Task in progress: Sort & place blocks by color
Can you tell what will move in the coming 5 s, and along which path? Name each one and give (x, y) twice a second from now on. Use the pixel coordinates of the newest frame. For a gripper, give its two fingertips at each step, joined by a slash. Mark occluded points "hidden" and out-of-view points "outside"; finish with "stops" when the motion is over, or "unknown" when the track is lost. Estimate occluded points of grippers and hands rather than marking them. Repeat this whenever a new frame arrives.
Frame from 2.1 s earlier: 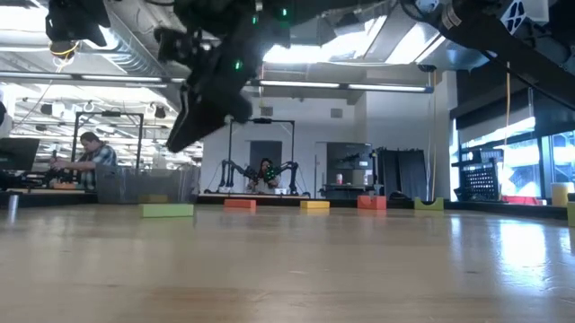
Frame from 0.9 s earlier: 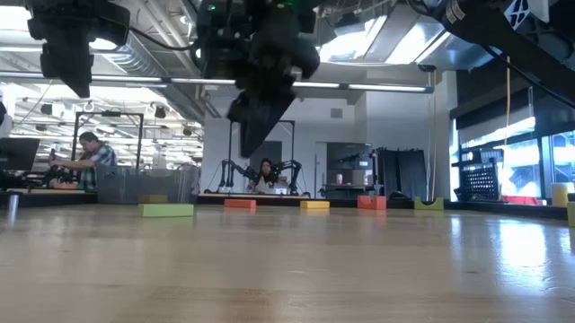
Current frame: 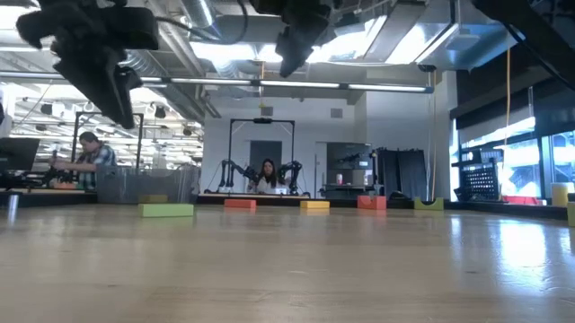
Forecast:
green rectangular block: (166, 210) (166, 210) (166, 210) (166, 210) (166, 210) (166, 210) (162, 206) (158, 201) (153, 197) (127, 147) (3, 65)
robot's left gripper: (132, 128)/(123, 124) (155, 157)/(150, 155) (151, 161)/(153, 156) (152, 160)/(158, 154) (150, 175)/(162, 168) (155, 211)/(168, 211) (156, 217)/(168, 220) (155, 220)/(162, 221) (147, 212)/(152, 211) (117, 153)/(121, 145) outside
robot's right gripper: (289, 67)/(284, 76) (310, 41)/(304, 51) (295, 35)/(290, 45) (261, 19)/(259, 28) (251, 12)/(250, 21) (250, 11)/(249, 20) (248, 10)/(247, 19) (248, 10)/(247, 19) (248, 10)/(247, 19) (264, 20)/(261, 29) (262, 19)/(259, 27)

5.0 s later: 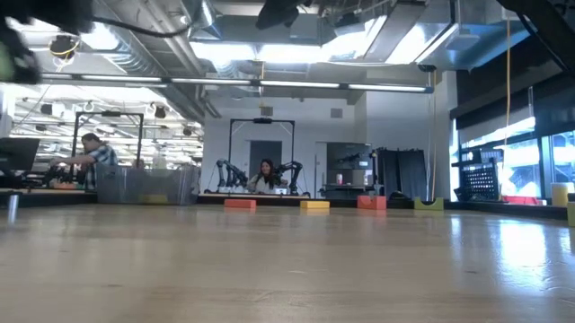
robot's left gripper: outside outside outside outside outside outside outside outside (61, 75)/(57, 51) (162, 70)/(164, 59) (176, 107)/(181, 98)
robot's right gripper: (262, 19)/(259, 27) (258, 16)/(255, 25) (260, 17)/(257, 26) (260, 17)/(257, 26) (260, 17)/(257, 26) (260, 17)/(257, 26) (260, 17)/(257, 26) (267, 21)/(265, 32) (276, 27)/(274, 37) (293, 60)/(296, 66) (317, 123)/(325, 124)

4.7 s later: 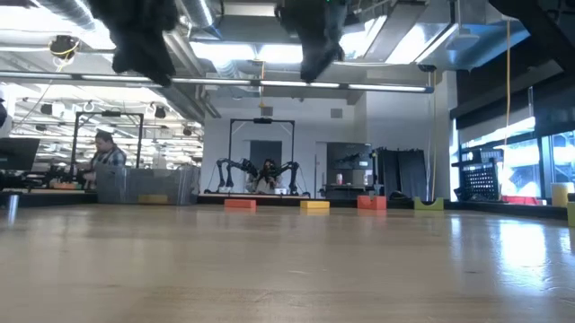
robot's left gripper: (170, 87)/(174, 78) (179, 111)/(186, 102) stops
robot's right gripper: (304, 82)/(308, 86) (335, 143)/(344, 143) (353, 164)/(362, 163) (311, 154)/(318, 155) (319, 158)/(327, 160) (351, 165)/(359, 166) (353, 166)/(359, 166) (357, 174)/(363, 174) (360, 175)/(365, 175) (362, 176)/(374, 174) (352, 179)/(367, 179)

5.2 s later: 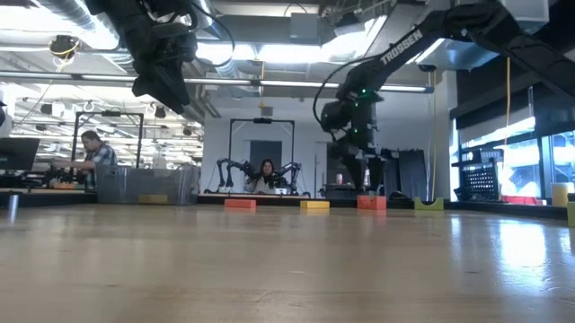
red notched block: (372, 203) (372, 203) (372, 203) (370, 203) (373, 189) (419, 132) (464, 76) (510, 19) hidden hidden hidden
robot's left gripper: (182, 111)/(188, 104) (182, 111)/(188, 104) (182, 111)/(188, 104) (182, 111)/(188, 104) (182, 112)/(187, 104) (182, 111)/(187, 104) (186, 105)/(185, 97) (190, 97)/(186, 86) (197, 90)/(192, 80) stops
robot's right gripper: (359, 192)/(373, 191) (361, 202)/(374, 199) (363, 214)/(376, 212) (366, 214)/(373, 214) (368, 196)/(373, 196) (371, 158)/(375, 159) (389, 74)/(396, 80) (501, 26)/(511, 36) outside outside outside

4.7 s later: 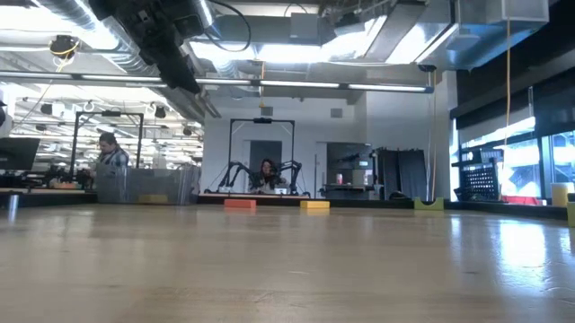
robot's left gripper: (198, 90)/(193, 80) (198, 90)/(193, 80) (198, 92)/(194, 82) (198, 98)/(196, 90) (204, 98)/(206, 91) (226, 128)/(231, 124) (243, 163)/(238, 161) (246, 190)/(240, 190) (240, 193)/(236, 194) (237, 203)/(233, 203) (236, 207)/(234, 208)
robot's right gripper: outside outside outside outside (473, 31)/(492, 42) (397, 57)/(414, 60) (366, 58)/(380, 60) (368, 62)/(381, 63) stops

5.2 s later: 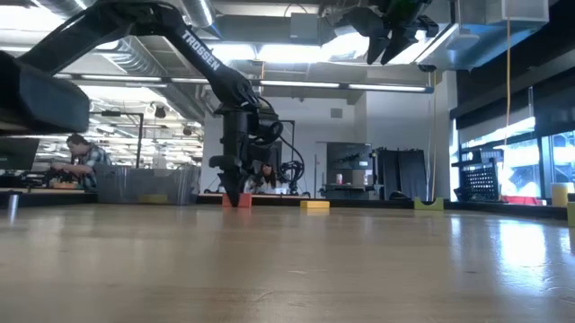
red rectangular block: (237, 200) (253, 147) (270, 97) (280, 75) (285, 69) (289, 66) (293, 59) (293, 50) (288, 54) stops
robot's left gripper: (234, 207)/(233, 207) (249, 164)/(248, 164) (271, 92)/(270, 92) (295, 71)/(294, 71) (293, 73)/(292, 73) (293, 72)/(292, 73) (301, 65)/(299, 65) (295, 59)/(293, 59) (291, 62)/(290, 62) (292, 61)/(291, 61) (295, 59)/(294, 59)
robot's right gripper: (369, 65)/(381, 64) (361, 68)/(371, 68) (318, 45)/(322, 49) (307, 39)/(311, 45) (298, 53)/(302, 57) (299, 52)/(303, 56) (299, 53)/(303, 57) (300, 55)/(301, 57) (299, 53)/(301, 55) (295, 48)/(299, 51) (295, 47)/(298, 50)

